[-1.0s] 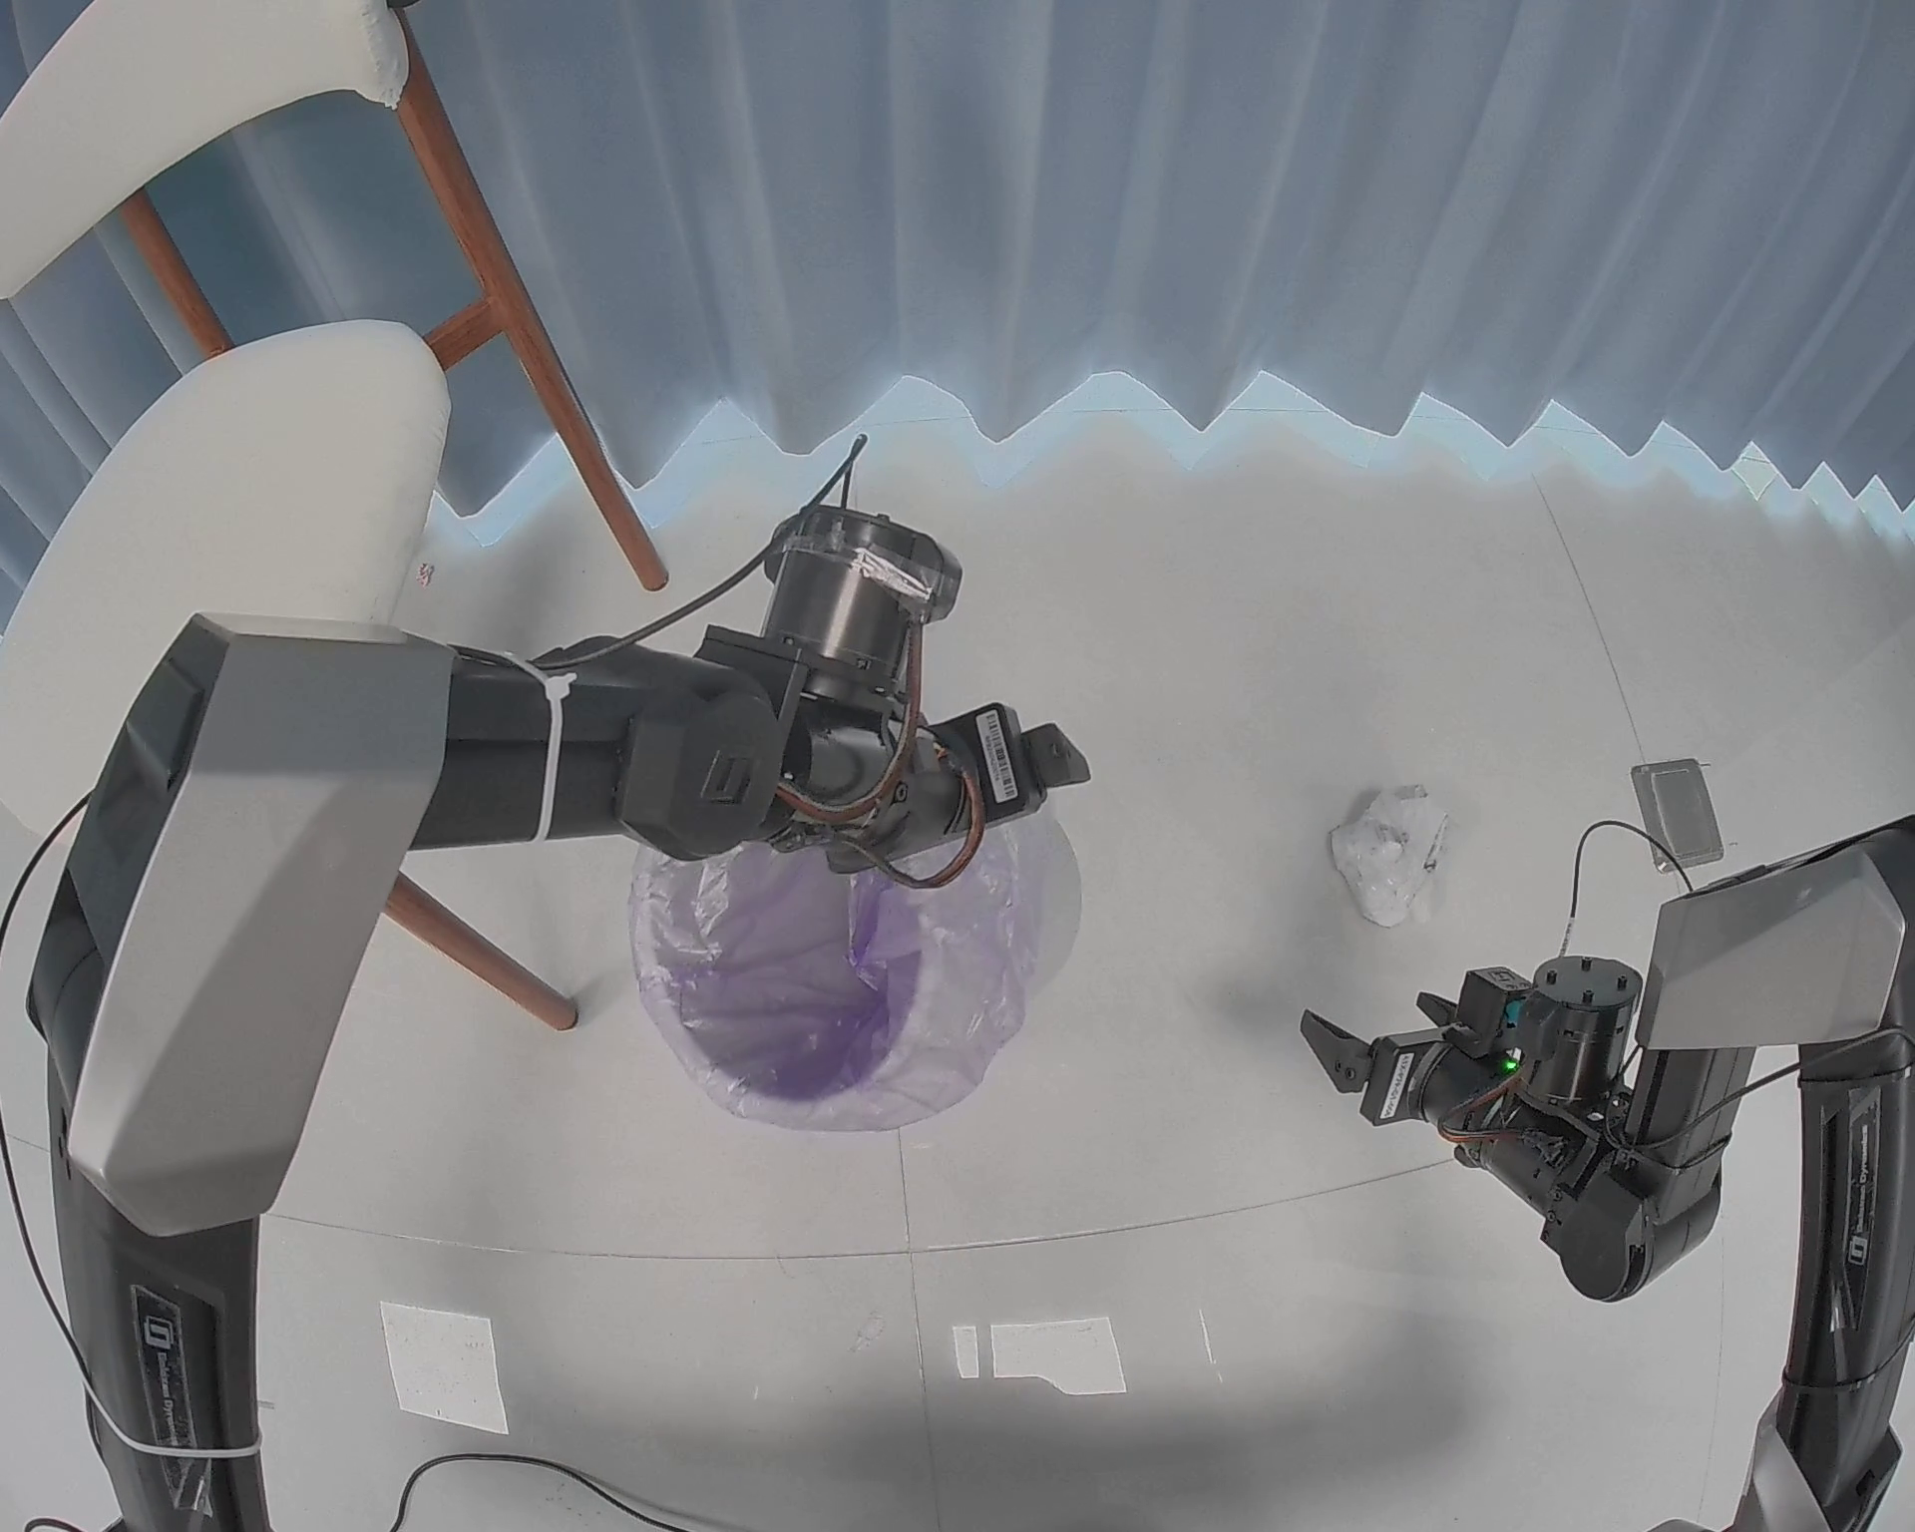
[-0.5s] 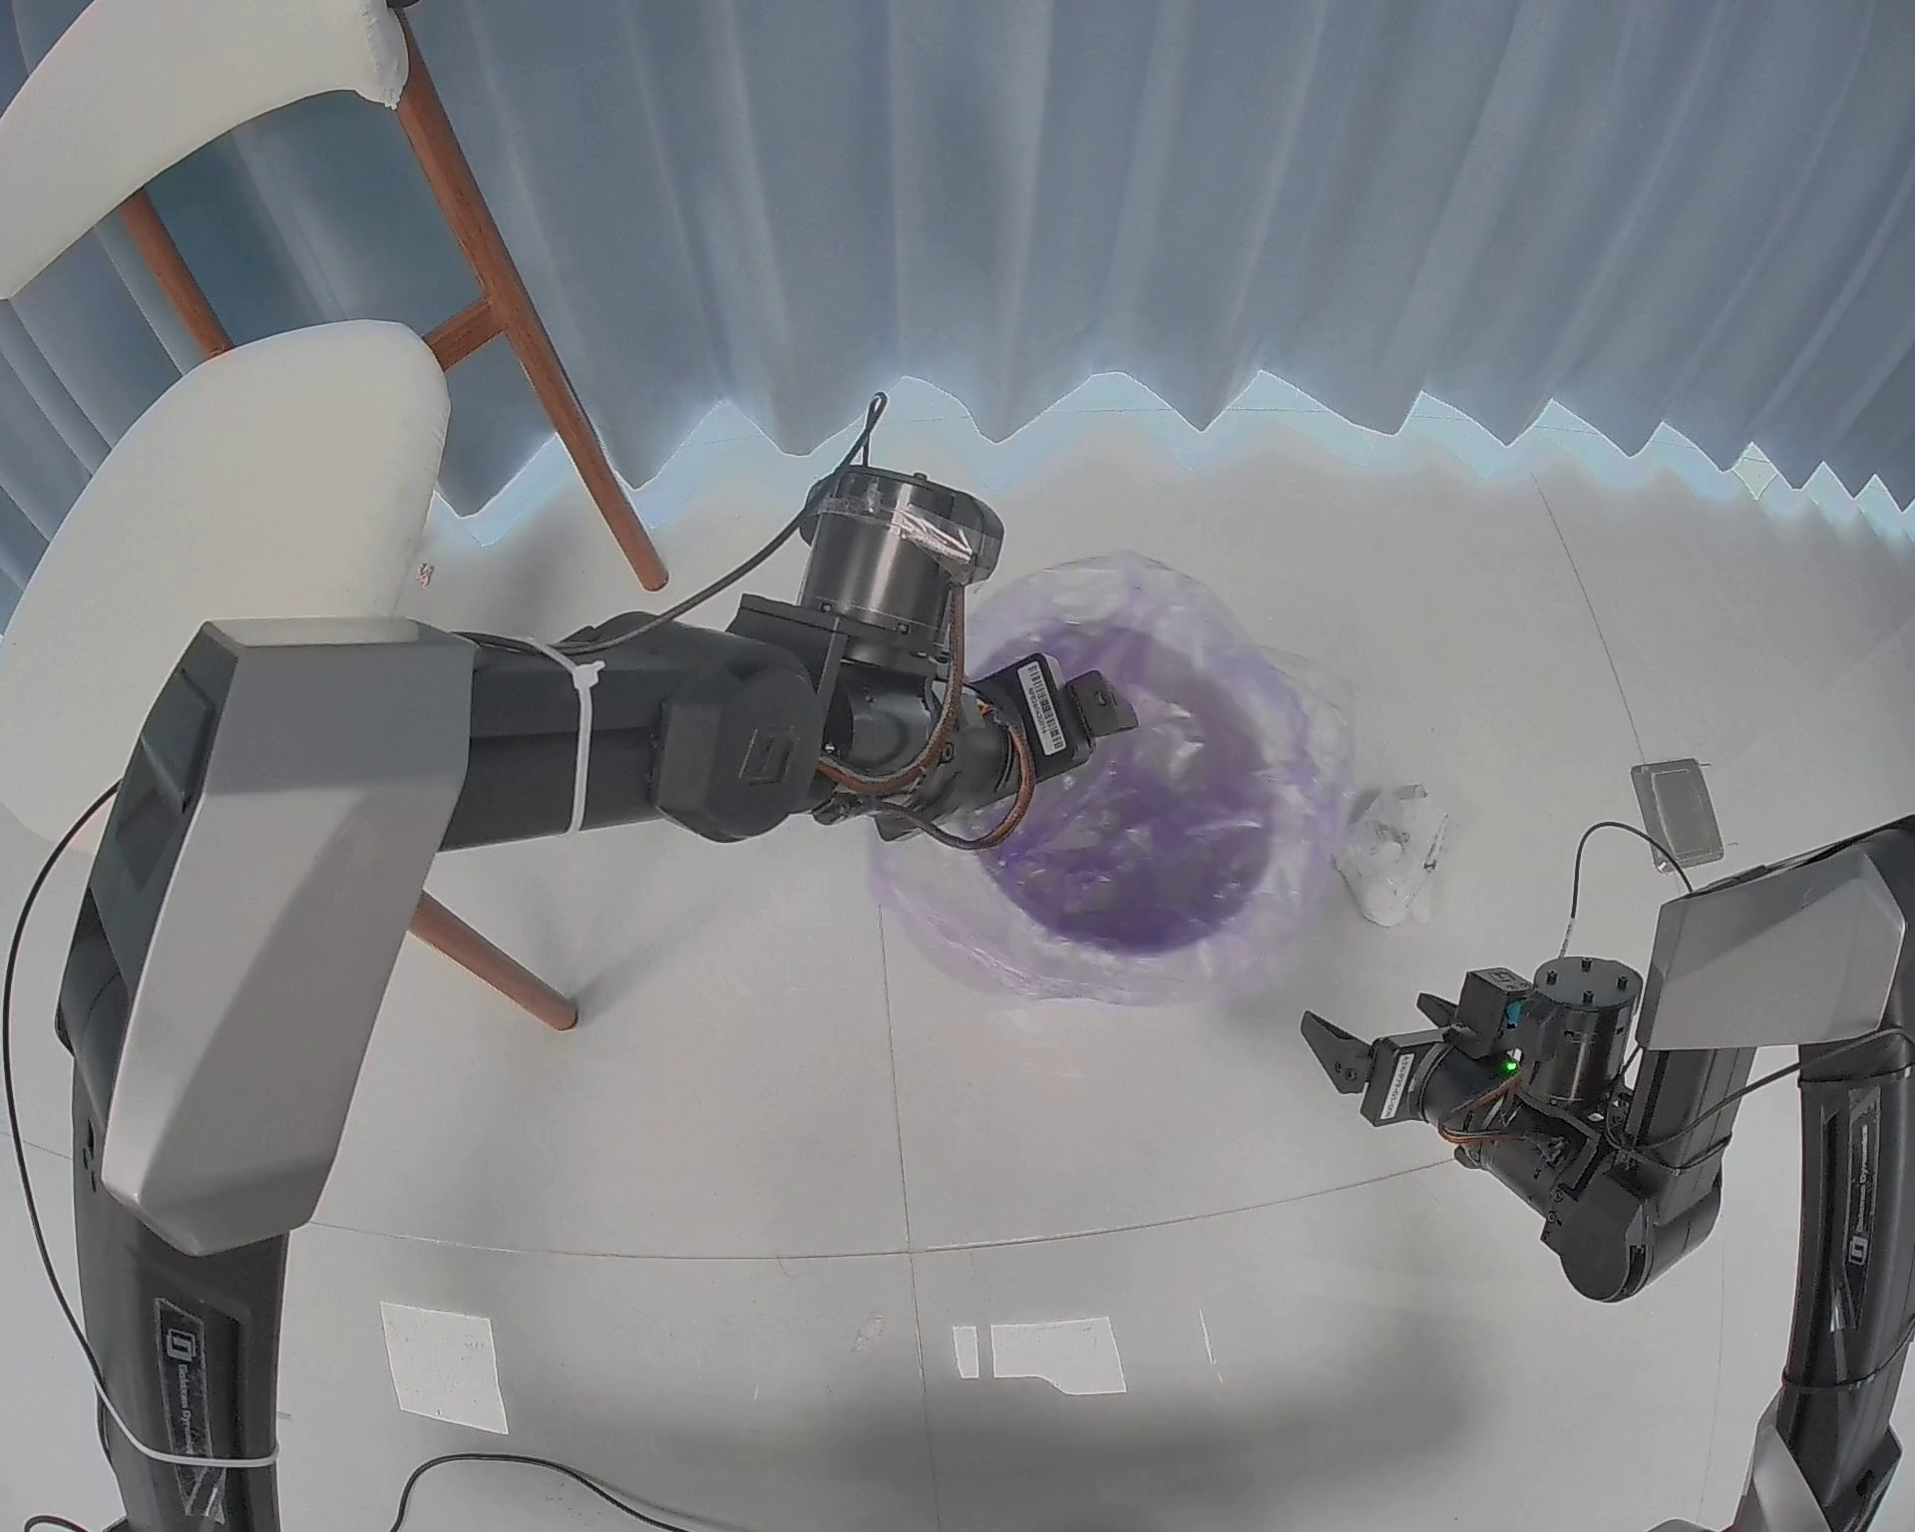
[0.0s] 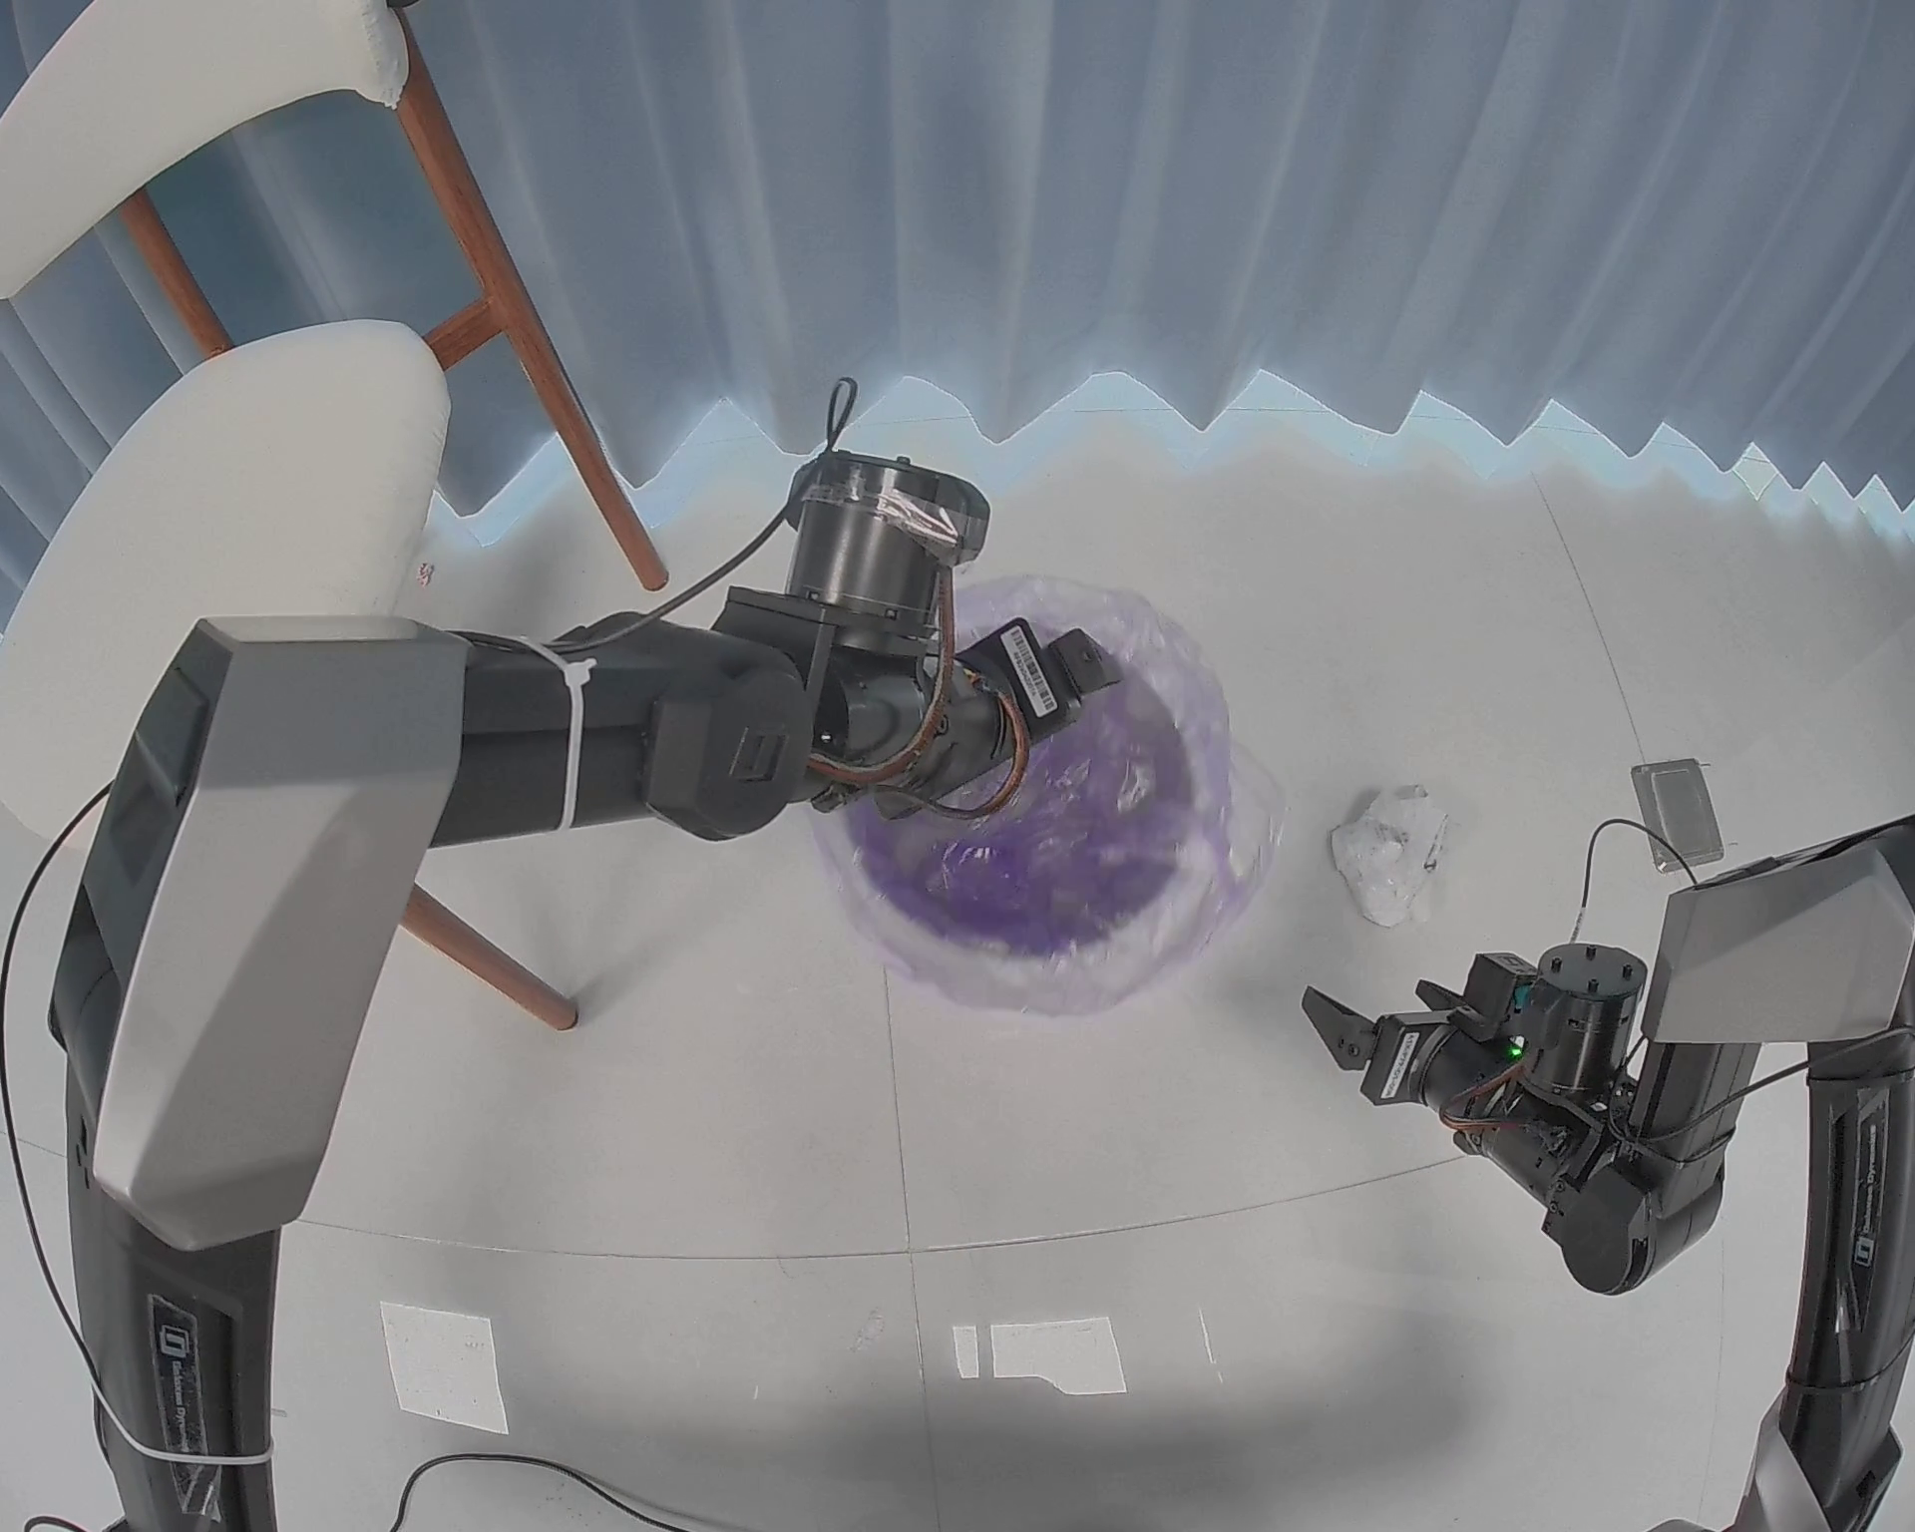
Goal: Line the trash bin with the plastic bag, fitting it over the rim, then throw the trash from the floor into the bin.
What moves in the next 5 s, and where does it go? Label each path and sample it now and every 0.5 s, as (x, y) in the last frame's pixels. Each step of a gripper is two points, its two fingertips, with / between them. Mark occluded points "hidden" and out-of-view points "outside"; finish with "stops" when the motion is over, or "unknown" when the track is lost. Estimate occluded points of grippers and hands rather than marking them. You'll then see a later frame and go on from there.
purple plastic bag: (1044, 796) (1025, 813) (1020, 823) stops
crumpled white paper: (1388, 853) (1388, 853) (1388, 853) (1388, 853) (1388, 853) (1388, 853) (1431, 788) (1331, 768) (1192, 764) (1101, 755) (1021, 744)
robot's left gripper: (967, 762)/(1110, 678) (771, 638)/(908, 503) (233, 772)/(308, 612) (97, 909)/(143, 745) (73, 928)/(115, 770) (73, 922)/(117, 767) (62, 901)/(110, 749) (32, 865)/(88, 726) outside/(33, 825) (69, 1217)/(186, 1289) (120, 1284)/(269, 1401)
robot's right gripper: (1314, 1004)/(1422, 1000) (1364, 907)/(1456, 956) (1403, 893)/(1487, 949) (1427, 939)/(1517, 975) (1393, 843)/(1481, 881) (1397, 795)/(1484, 825) (1450, 801)/(1458, 804) (1426, 682)/(1435, 686) (1237, 787)/(1248, 786) (1069, 592)/(1082, 591) (1034, 718)/(1046, 716)

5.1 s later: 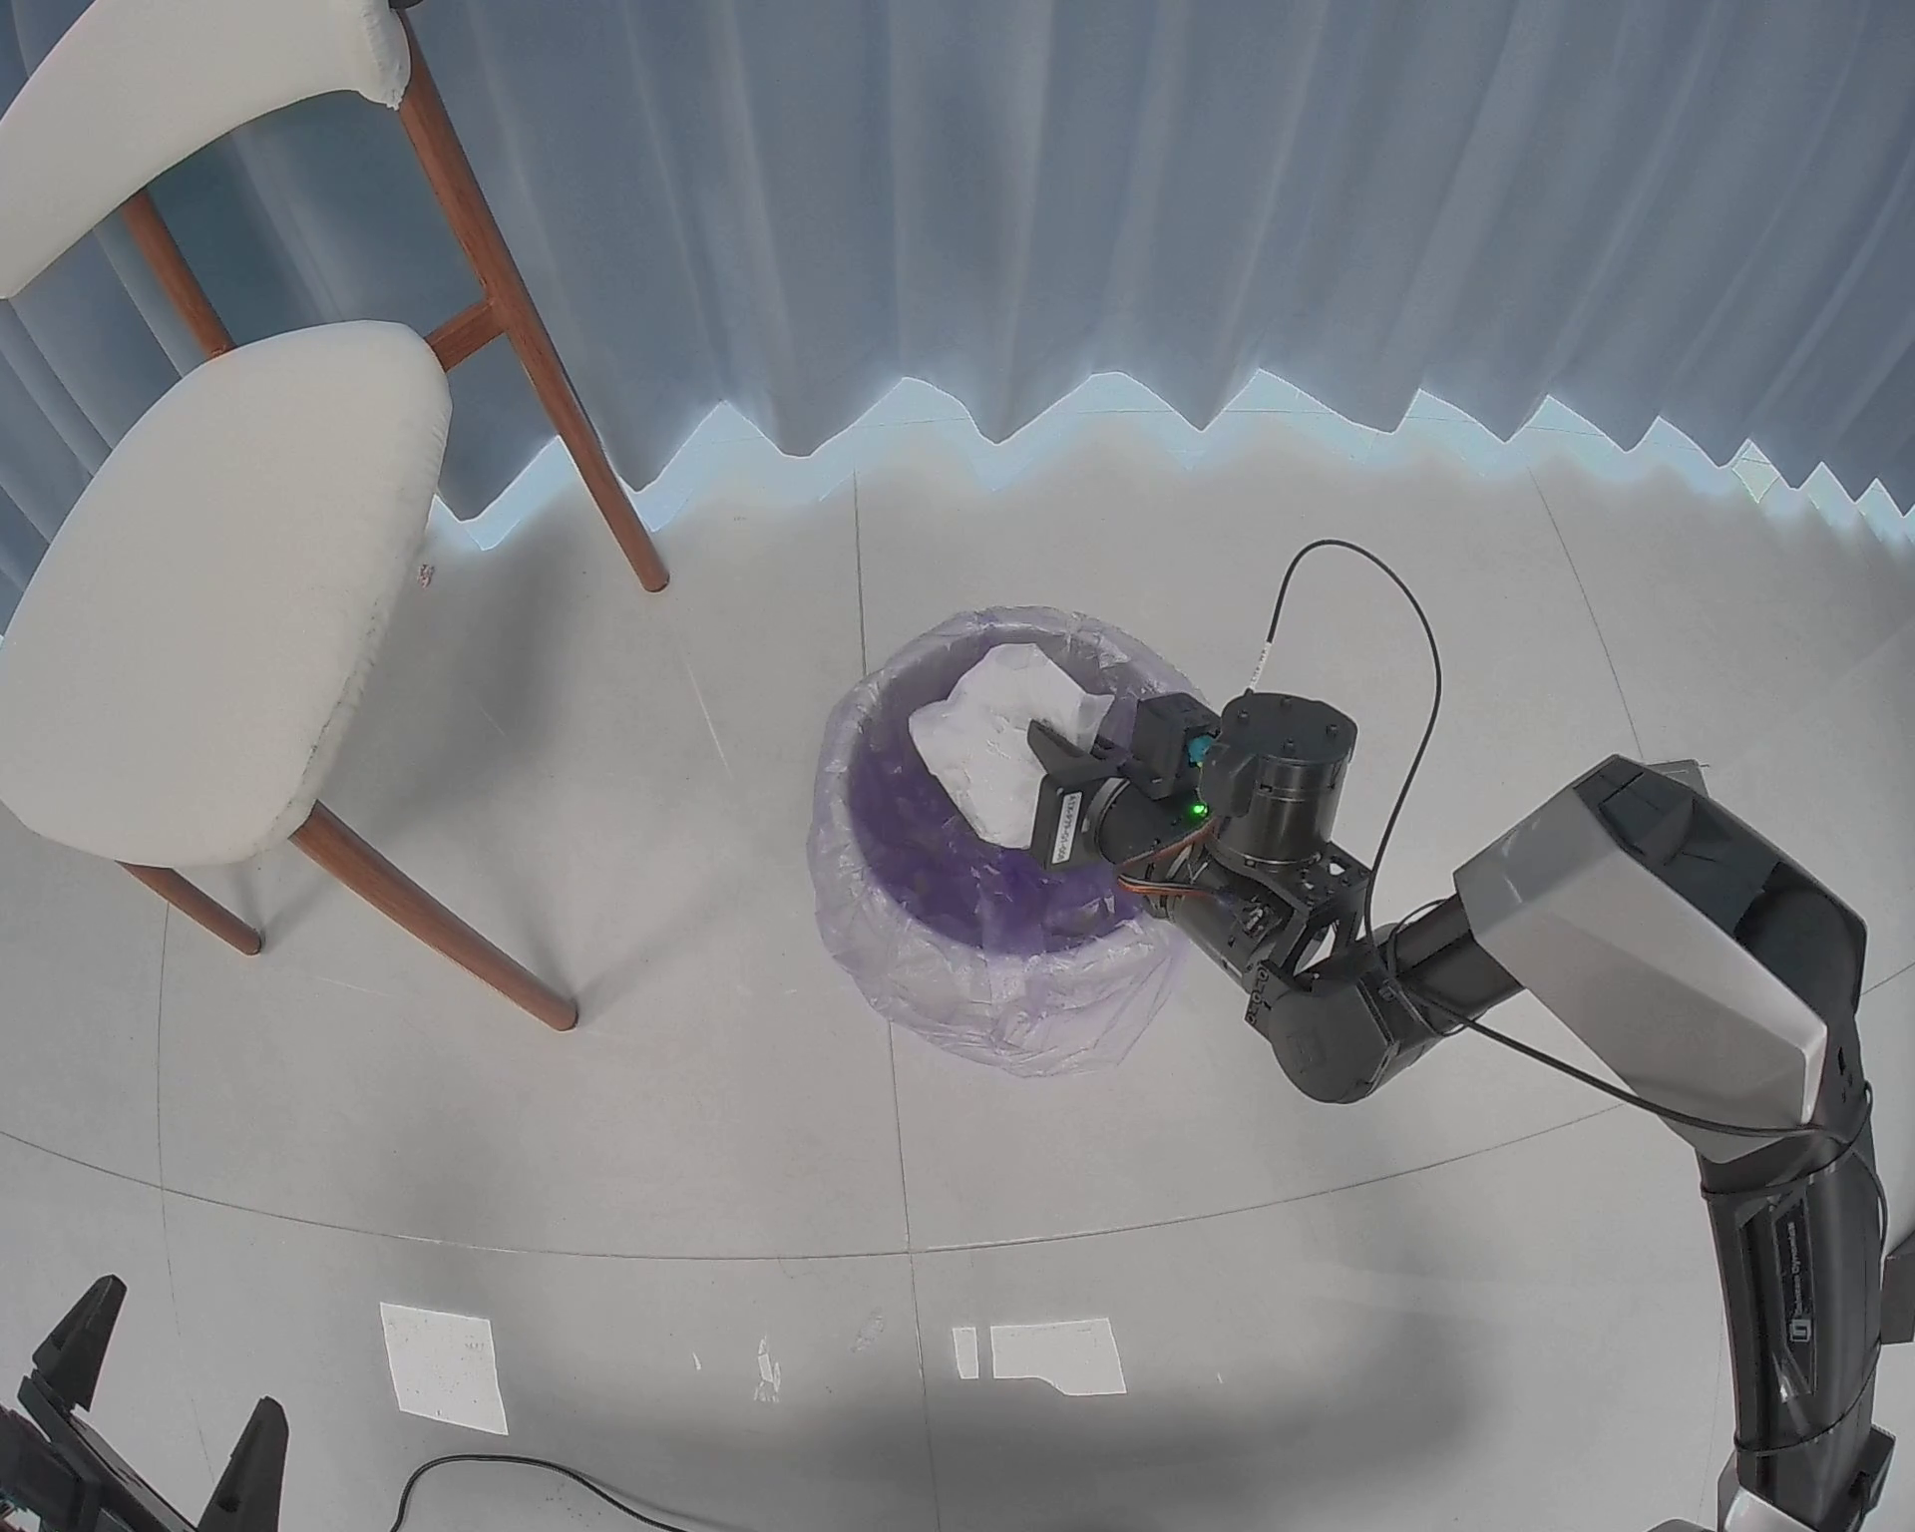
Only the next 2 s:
crumpled white paper: (1005, 742) (1014, 784) (1017, 832) stops
robot's left gripper: (122, 1285)/(271, 1405) (129, 1291)/(278, 1413) (96, 1277)/(236, 1369) (68, 1274)/(199, 1335) (81, 1282)/(216, 1350)
robot's right gripper: (1039, 736)/(1051, 733) (1038, 773)/(1076, 765) (1025, 666)/(1164, 647) (1428, 497)/(1564, 521) (1789, 846)/(1885, 841)

